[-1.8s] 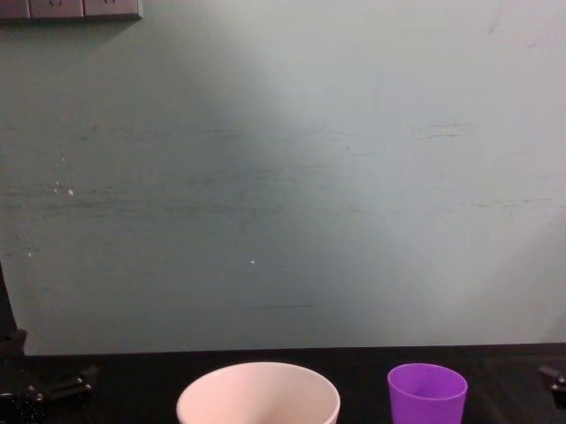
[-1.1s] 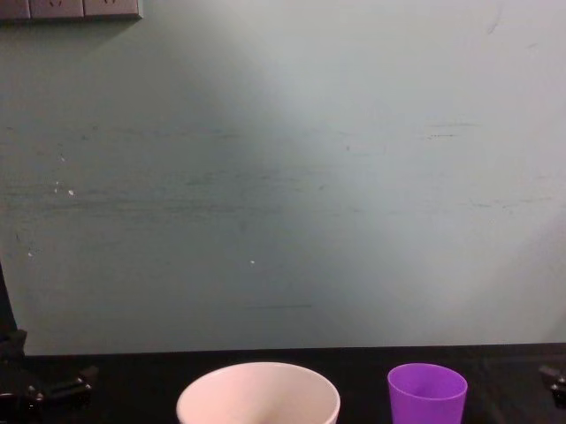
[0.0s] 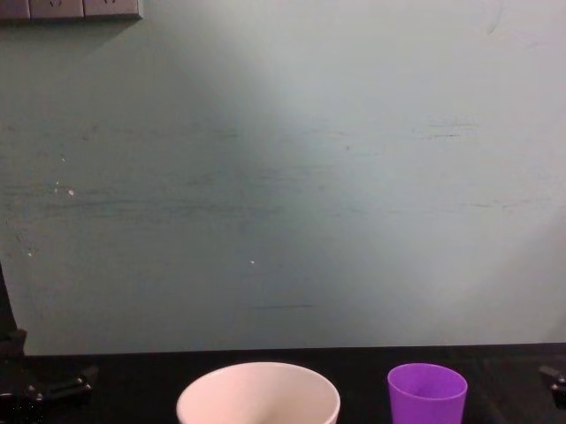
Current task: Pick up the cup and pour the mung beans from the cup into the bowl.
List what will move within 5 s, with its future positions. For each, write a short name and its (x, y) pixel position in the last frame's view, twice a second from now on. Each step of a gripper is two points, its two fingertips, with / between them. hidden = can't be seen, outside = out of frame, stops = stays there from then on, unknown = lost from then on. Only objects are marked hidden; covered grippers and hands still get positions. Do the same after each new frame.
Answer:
purple plastic cup: (426, 418) (426, 418) (426, 418) (426, 418) (426, 418) (426, 418) (426, 418) (426, 417) (424, 415) (424, 389) (424, 333)
robot's right gripper: (545, 377)/outside (545, 377)/outside (545, 377)/outside (545, 377)/outside (552, 392)/outside outside/(505, 407) outside/(464, 398) (389, 420)/(450, 392) (388, 420)/(441, 397) (391, 395)/(435, 376) (392, 306)/(436, 290)

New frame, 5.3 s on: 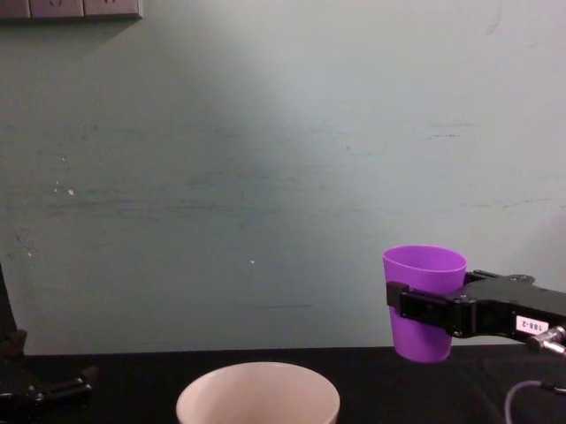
purple plastic cup: (424, 303) (424, 306) (424, 307) (424, 307) (424, 307) (424, 307) (424, 307) (423, 307) (415, 306) (382, 304) (350, 305)
robot's right gripper: (392, 295)/(436, 279) (392, 297)/(436, 282) (392, 298)/(436, 283) (392, 298)/(436, 282) (392, 298)/(436, 282) (392, 298)/(436, 282) (392, 298)/(436, 282) (392, 298)/(436, 282) (386, 302)/(429, 283) (353, 312)/(392, 275) (324, 323)/(352, 272)

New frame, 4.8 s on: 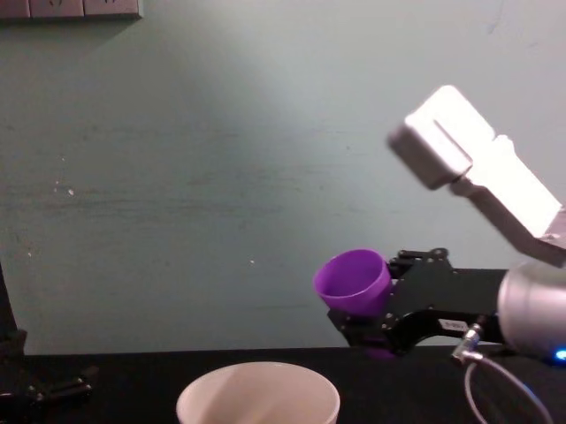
purple plastic cup: (363, 303) (332, 307) (313, 317) (304, 330) (299, 338) (297, 338) (293, 338) (289, 336) stops
robot's right gripper: (337, 319)/(370, 273) (309, 331)/(332, 276) (302, 347)/(316, 287) (298, 363)/(303, 299) (296, 374)/(295, 308) (296, 369)/(290, 304) (296, 370)/(285, 306) (292, 365)/(278, 302) stops

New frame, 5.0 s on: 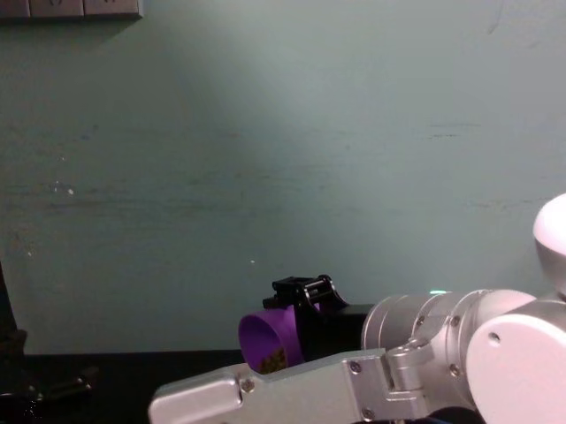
purple plastic cup: (286, 333) (287, 333) (289, 334) (289, 335) (288, 336) (290, 336) (291, 335) (289, 328) (287, 316) (284, 310) (289, 295)
mung beans: (274, 362) (275, 364) (276, 367) (275, 370) (273, 373) (275, 374) (279, 371) hidden hidden hidden hidden
robot's right gripper: (292, 366)/(274, 303) (291, 367)/(272, 304) (293, 364)/(273, 301) (295, 366)/(274, 304) (293, 367)/(269, 306) (295, 366)/(270, 306) (298, 365)/(271, 306) (296, 358)/(266, 302) (296, 344)/(258, 293) (296, 332)/(251, 288) (295, 333)/(252, 287)

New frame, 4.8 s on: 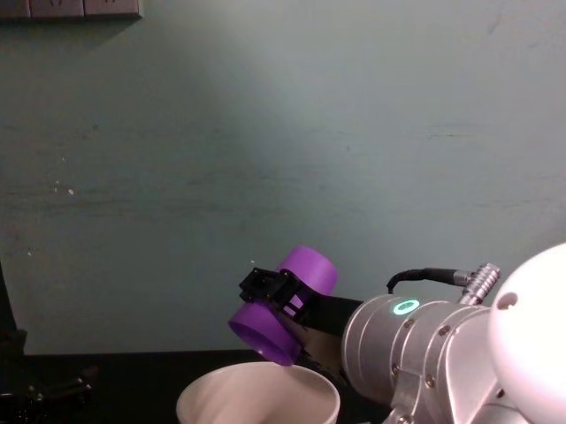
purple plastic cup: (283, 306) (298, 279) (318, 261) (356, 277) (393, 293) (414, 315) (411, 347) (408, 378) (406, 397) stops
robot's right gripper: (297, 333)/(252, 289) (299, 317)/(267, 261) (323, 280)/(319, 215) (351, 269)/(371, 209) (370, 285)/(406, 241) (389, 332)/(430, 306) (381, 373)/(422, 357) (379, 379)/(422, 366) (369, 379)/(425, 361) (384, 289)/(441, 272) (464, 273)/(521, 259)

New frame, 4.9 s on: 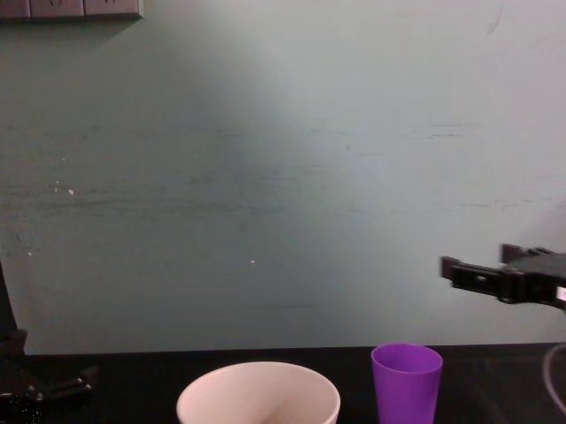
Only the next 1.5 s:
robot's right gripper: (445, 268)/(502, 254) (491, 336)/(547, 321) (488, 374)/(545, 356) (487, 372)/(544, 354)

